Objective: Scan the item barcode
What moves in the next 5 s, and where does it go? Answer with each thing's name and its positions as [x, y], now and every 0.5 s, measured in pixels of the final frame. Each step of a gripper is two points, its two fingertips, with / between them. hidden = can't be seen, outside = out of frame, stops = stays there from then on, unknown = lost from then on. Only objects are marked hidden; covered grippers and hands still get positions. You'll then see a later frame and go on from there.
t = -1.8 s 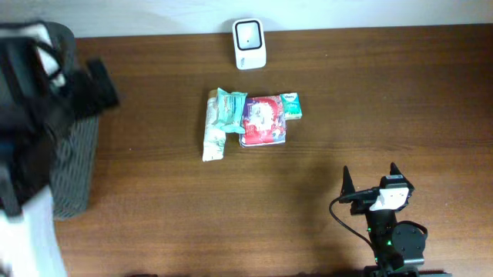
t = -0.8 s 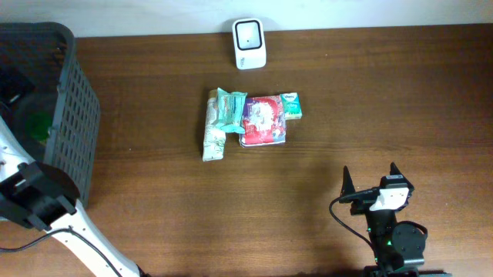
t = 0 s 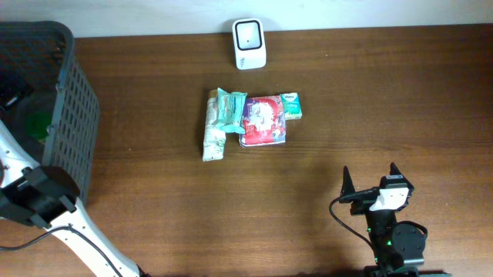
small jar with green lid: [39, 127] [39, 127] [39, 127] [39, 127] [39, 127] [39, 127] [40, 127] [33, 63] [123, 79] [172, 97] [171, 96]
robot's left gripper: [0, 124]/[32, 98] outside/[32, 96] [7, 122]/[40, 96] [23, 130]/[54, 106] [33, 140]/[63, 117] [36, 135]/[58, 118] [39, 137]/[57, 123] outside [134, 51]/[163, 43] [167, 89]/[193, 85] [154, 78]/[189, 73]

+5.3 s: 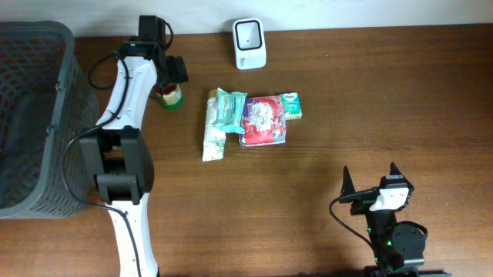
small jar with green lid: [170, 95] [174, 104] [189, 118] [200, 123] [184, 118] [200, 119] stops
white patterned tube: [214, 126] [214, 126] [217, 126] [226, 127] stops
robot's left gripper: [147, 84]/[180, 76] [163, 103]/[185, 99] [193, 115]/[216, 114] [189, 122]/[214, 122] [175, 115]/[198, 114] [191, 117]/[213, 114] [180, 86]/[216, 80] [149, 128]/[194, 127] [137, 152]/[179, 147] stops
robot's right gripper: [349, 168]/[389, 165] [349, 168]/[389, 165] [349, 168]/[389, 165] [349, 168]/[389, 165] [349, 168]/[389, 165] [349, 168]/[389, 165] [349, 168]/[389, 165] [349, 168]/[389, 165] [349, 168]/[389, 165] [324, 179]/[359, 164] [329, 200]/[368, 161]

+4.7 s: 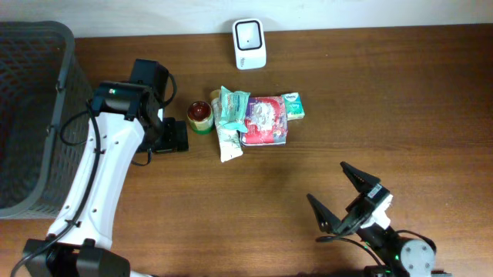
white patterned tube: [226, 127] [226, 127] [226, 127] [226, 127] [226, 127] [226, 127] [226, 127] [217, 126] stops
mint green pouch: [233, 109] [233, 109] [233, 109] [233, 109] [233, 109] [233, 109] [233, 109] [225, 107] stops
red and purple packet: [264, 121] [264, 121] [264, 121] [264, 121] [264, 121] [264, 121] [264, 121] [253, 123] stops
robot's right gripper: [313, 195]/[342, 165] [326, 167]/[366, 130] [297, 122]/[315, 110] [279, 150]/[311, 140] [272, 130]/[308, 119] [275, 115]/[308, 116] [298, 117]/[302, 118] [269, 126]/[269, 126] [280, 106]/[286, 107] [290, 100]/[305, 100] [290, 111]/[296, 110]

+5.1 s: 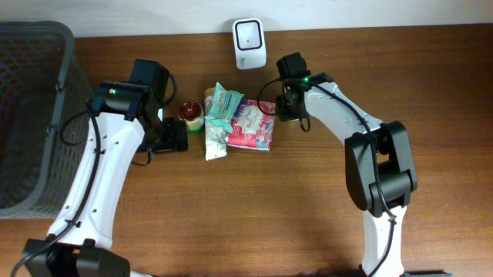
small teal tissue pack: [290, 108] [295, 129] [317, 136] [317, 137] [317, 137] [304, 134] [286, 116] [277, 99] [250, 95] [250, 97] [251, 99]
robot's right gripper: [294, 112]/[294, 112] [298, 130]/[298, 130] [330, 127]/[339, 134] [317, 131]/[332, 134] [320, 134]/[329, 136] [314, 140]/[314, 140] [290, 118]/[290, 118] [285, 93]/[285, 93] [255, 96]/[255, 96] [255, 96]/[255, 96] [256, 100]/[256, 100]

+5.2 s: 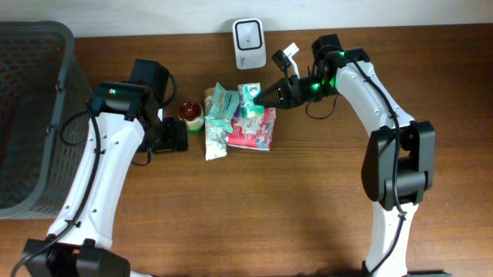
small teal tissue pack: [251, 100] [251, 100] [251, 100] [251, 100] [251, 101] [252, 104] [257, 101] [264, 98] stops
robot's right gripper: [256, 101]/[256, 101] [256, 101]/[256, 101] [256, 101]/[256, 101] [256, 101]/[256, 101] [257, 104]/[257, 104] [257, 105]/[257, 105] [262, 103]/[262, 103] [271, 98]/[271, 98] stops

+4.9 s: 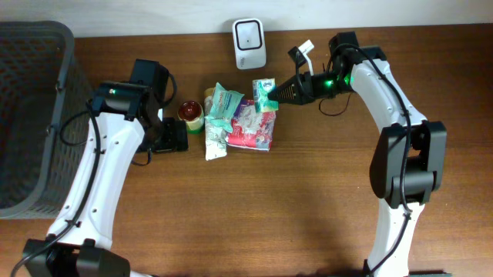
small teal tissue pack: [265, 95] [266, 98] [265, 95] [263, 95] [260, 96] [268, 79] [302, 25] hidden hidden hidden hidden
robot's right gripper: [271, 96]/[271, 96] [271, 99]/[271, 99] [270, 95]/[270, 95] [271, 97]/[271, 97] [265, 96]/[265, 96] [268, 93]/[269, 93] [293, 14]/[293, 14] [258, 32]/[258, 32] [253, 32]/[253, 32] [265, 35]/[265, 35] [398, 42]/[398, 42]

